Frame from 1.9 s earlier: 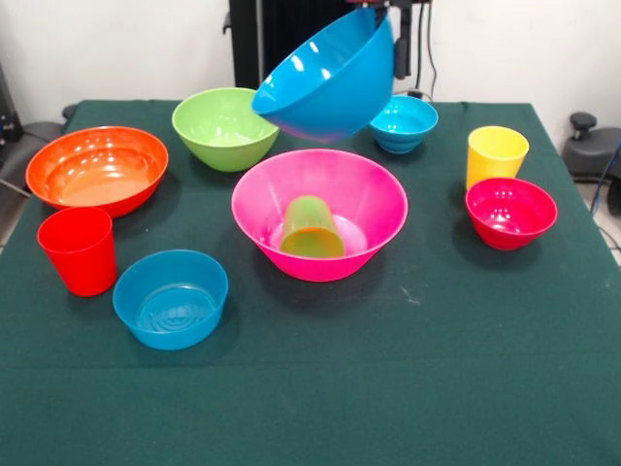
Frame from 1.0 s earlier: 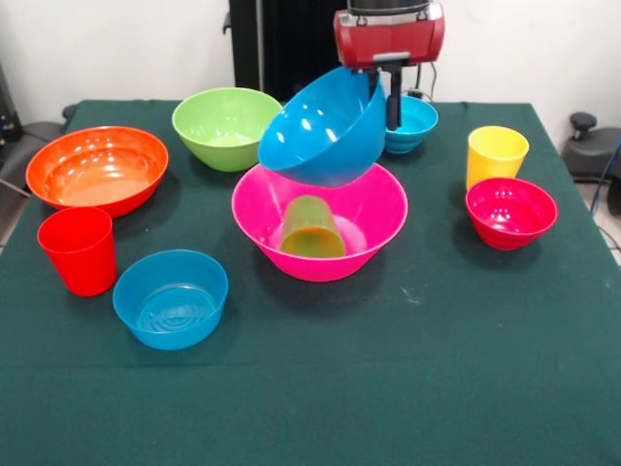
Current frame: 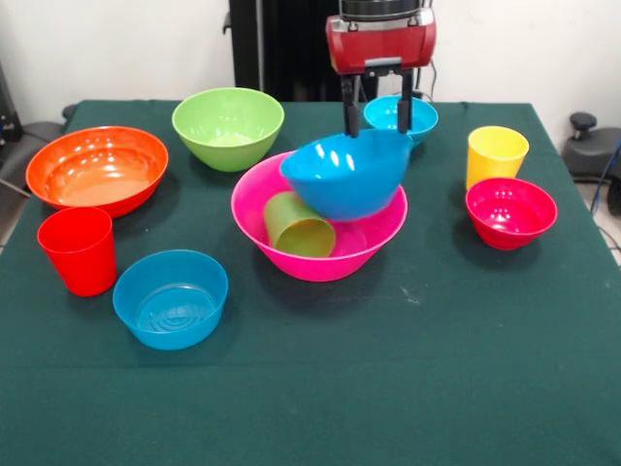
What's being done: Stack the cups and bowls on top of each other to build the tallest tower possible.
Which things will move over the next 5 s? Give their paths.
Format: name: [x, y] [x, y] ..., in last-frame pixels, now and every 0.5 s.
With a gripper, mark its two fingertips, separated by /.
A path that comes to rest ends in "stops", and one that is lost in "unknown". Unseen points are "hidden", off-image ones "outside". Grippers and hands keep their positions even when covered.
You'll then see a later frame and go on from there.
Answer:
gripper: [403, 130]/[365, 133] [420, 121]/[380, 124] [443, 106]/[403, 110] [475, 102]/[435, 105] [526, 93]/[489, 96] [503, 95]/[463, 97] [392, 104]/[349, 104] [303, 111]/[261, 111] [233, 127]/[195, 129] [214, 140]/[178, 144] [232, 147]/[195, 152]

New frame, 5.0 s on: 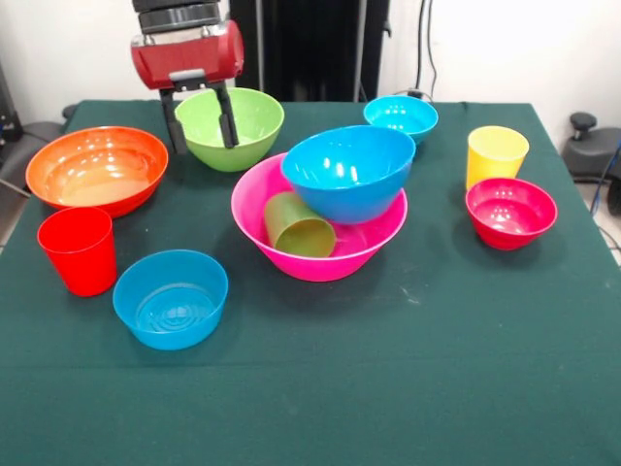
gripper: [230, 146]/[193, 151] [239, 148]/[202, 154] [204, 114]/[165, 116] [197, 101]/[155, 101] [205, 118]/[165, 119] [162, 118]/[124, 118] [152, 137]/[113, 138] [193, 183]/[156, 186] [206, 198]/[195, 199] [202, 199]/[202, 199] [213, 195]/[176, 199]

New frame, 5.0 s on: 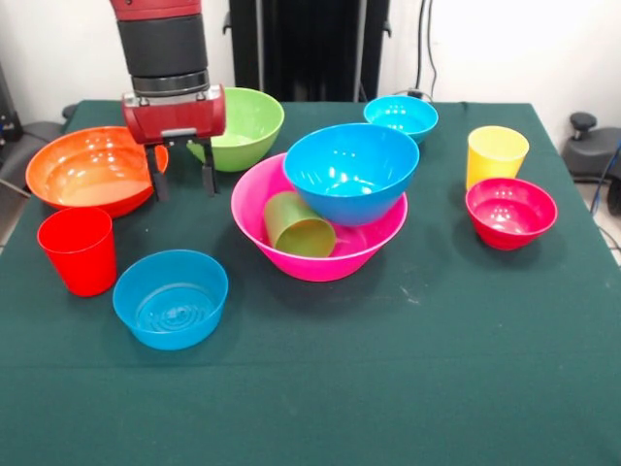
shallow orange bowl: [97, 171] [97, 171] [97, 171] [97, 171] [97, 171] [97, 171] [97, 171] [97, 171] [97, 171] [97, 171] [110, 160]
gripper: [208, 194]/[171, 198] [165, 185]/[128, 188] [150, 185]/[115, 187] [192, 207]/[158, 212] [227, 222]/[195, 228] [194, 189]/[159, 194] [145, 154]/[108, 155] [156, 165]/[121, 167] [175, 178]/[142, 181] [175, 172]/[143, 174] [202, 187]/[173, 192]

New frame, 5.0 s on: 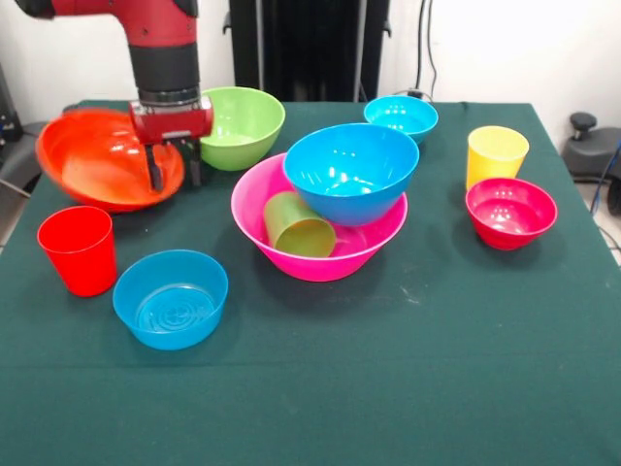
shallow orange bowl: [110, 160] [129, 159] [130, 164] [118, 167] [79, 174] [60, 136] [62, 108] [102, 20] [179, 11] [285, 25] [328, 38]
gripper: [202, 187]/[173, 192] [204, 195]/[174, 200] [203, 195]/[179, 199] [198, 195]/[179, 197] [149, 167]/[149, 167] [120, 119]/[120, 119] [131, 75]/[131, 75] outside outside outside outside

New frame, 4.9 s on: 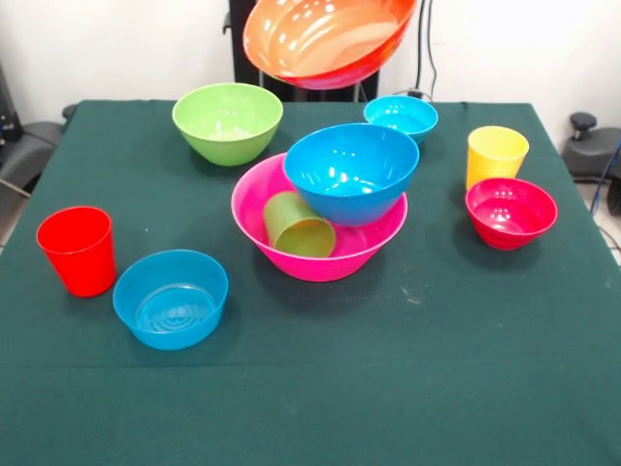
shallow orange bowl: [330, 32] [320, 60] [303, 93] [276, 150] [215, 178] [179, 198] [168, 207] stops
gripper: outside [411, 19]/[411, 19] [386, 66]/[386, 66] [371, 81]/[348, 80] [375, 81]/[337, 79] [367, 79]/[329, 77] [363, 79]/[325, 76] [301, 80]/[261, 76] [234, 93]/[196, 88] [231, 130]/[195, 127] [244, 163]/[209, 163]

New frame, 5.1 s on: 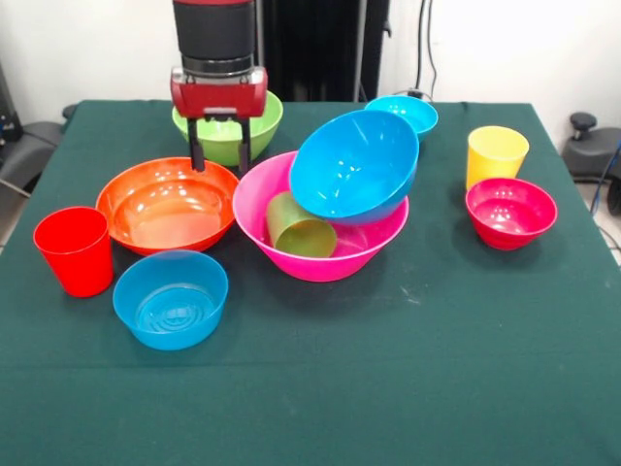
large blue bowl: [354, 167] [354, 167] [355, 167] [356, 167] [356, 167] [356, 167] [355, 166] [353, 165] [353, 165] [351, 163] [332, 147]
gripper: [244, 165]/[210, 166] [249, 187]/[215, 189] [269, 213]/[236, 215] [273, 217]/[240, 219] [269, 216]/[236, 217] [262, 213]/[229, 215] [261, 221]/[228, 223] [244, 206]/[210, 206] [198, 168]/[161, 165] [200, 175]/[162, 172] [236, 233]/[200, 233]

